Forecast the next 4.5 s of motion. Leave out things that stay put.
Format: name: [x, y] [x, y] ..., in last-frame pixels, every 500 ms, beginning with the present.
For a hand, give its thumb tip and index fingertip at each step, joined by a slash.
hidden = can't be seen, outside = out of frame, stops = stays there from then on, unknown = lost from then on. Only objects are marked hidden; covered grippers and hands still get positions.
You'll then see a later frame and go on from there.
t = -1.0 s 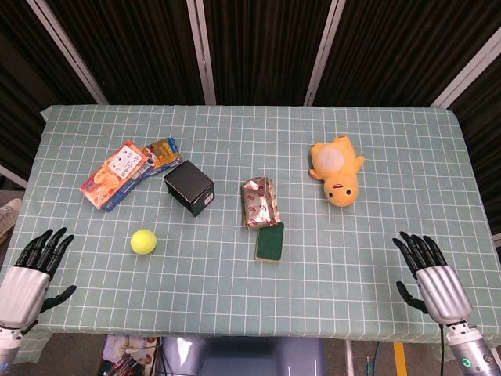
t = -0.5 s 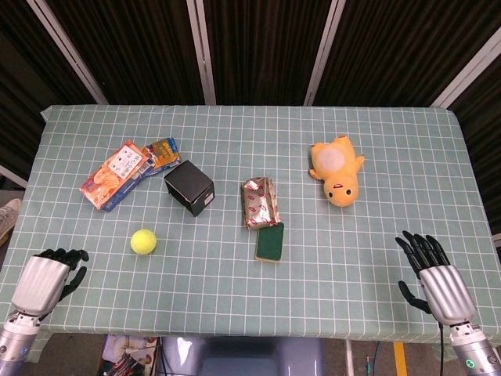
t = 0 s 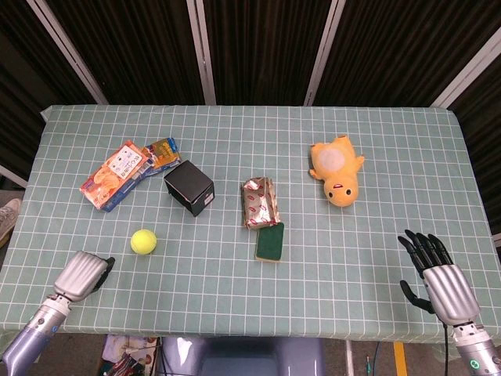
yellow tennis ball: [143, 241] [143, 241] [155, 233] [163, 224] [169, 217] [174, 208] [177, 199] [179, 197] [185, 192] hidden
left robot hand: [113, 258]/[104, 265] [129, 248]/[121, 253] [142, 242]/[134, 246] [153, 234]/[144, 238] [160, 226]/[152, 230] [166, 218]/[158, 222] [175, 214]/[170, 211] [171, 226]/[178, 211] [169, 228]/[178, 212] [173, 231]/[181, 215]
right robot hand: [402, 281]/[398, 237] [406, 280]/[404, 235] [410, 278]/[409, 233] [412, 277]/[411, 231] [413, 276]/[413, 231] [413, 276]/[414, 230] stops

